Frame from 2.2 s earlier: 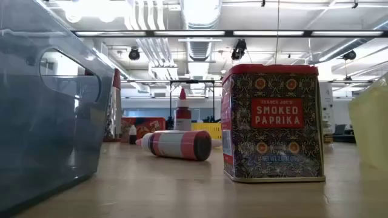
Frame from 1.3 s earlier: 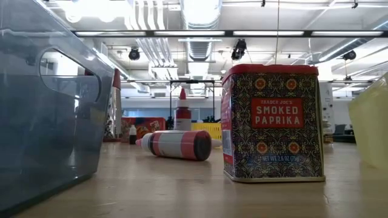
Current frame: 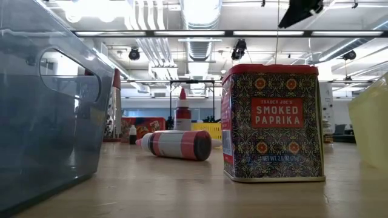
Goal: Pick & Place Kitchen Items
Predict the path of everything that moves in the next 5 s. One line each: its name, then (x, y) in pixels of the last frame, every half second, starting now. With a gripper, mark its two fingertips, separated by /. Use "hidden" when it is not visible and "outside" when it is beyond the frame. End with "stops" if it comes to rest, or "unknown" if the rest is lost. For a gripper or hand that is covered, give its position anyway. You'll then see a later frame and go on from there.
robot's right gripper: (278, 28)/(282, 29) (277, 66)/(276, 65) (287, 84)/(284, 83) (297, 90)/(291, 89) (302, 92)/(292, 92) (302, 97)/(292, 98) (309, 99)/(297, 101) (306, 103)/(294, 104) (307, 102)/(296, 102) (306, 102)/(295, 102) (311, 108)/(302, 108)

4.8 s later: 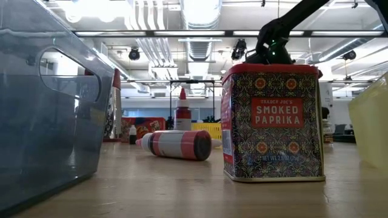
yellow box with red lettering: hidden hidden hidden hidden (235, 73) (215, 68) (226, 76) (223, 90) (223, 101) (226, 105) hidden
robot's right gripper: (309, 105)/(298, 105) (314, 110)/(305, 110) (308, 107)/(303, 107) (282, 91)/(276, 90) (245, 68)/(240, 65) (223, 64)/(225, 63) (230, 68)/(235, 70) (224, 79)/(230, 82) (229, 90)/(235, 92) (229, 95)/(234, 97) (231, 106)/(240, 108)

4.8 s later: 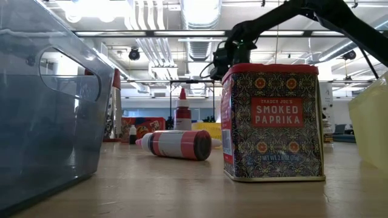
robot's right gripper: (232, 104)/(239, 106) (229, 104)/(239, 107) (219, 89)/(230, 93) (201, 85)/(204, 87) (209, 106)/(209, 106) (212, 111)/(212, 111) (210, 87)/(210, 87) (230, 50)/(230, 50) (257, 36)/(257, 36) (273, 28)/(273, 28) (271, 8)/(271, 8)

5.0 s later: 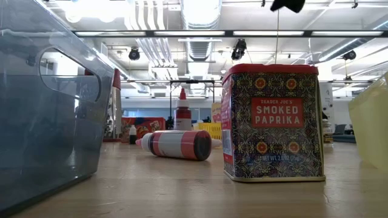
robot's right gripper: (271, 8)/(271, 8) (269, 10)/(269, 10) (294, 27)/(294, 27) (292, 50)/(293, 53) (297, 64)/(298, 68) (304, 86)/(305, 90) (304, 105)/(307, 107) (305, 111)/(307, 112) (305, 111)/(307, 112) (306, 110)/(308, 112) (303, 62)/(302, 70)

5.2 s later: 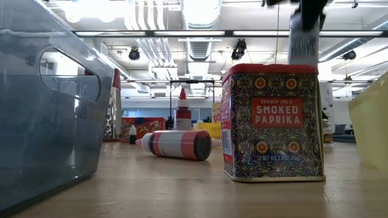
bagel seasoning jar with white lid: (304, 41) (362, 9) (370, 30) (374, 63) (378, 97) (381, 107) stops
robot's right gripper: (308, 26)/(305, 41) outside/(362, 3) (385, 4)/(370, 29) outside/(376, 59) outside/(382, 91) outside/(383, 99) outside/(385, 101) outside/(382, 84) outside/(339, 18) outside outside

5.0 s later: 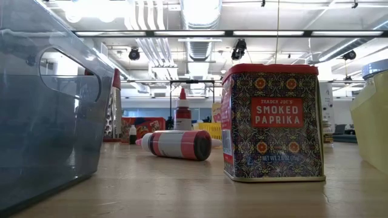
robot's right gripper: outside outside outside (293, 15)/(295, 16) (289, 21)/(291, 22) (288, 20)/(290, 21) (286, 19)/(289, 21) stops

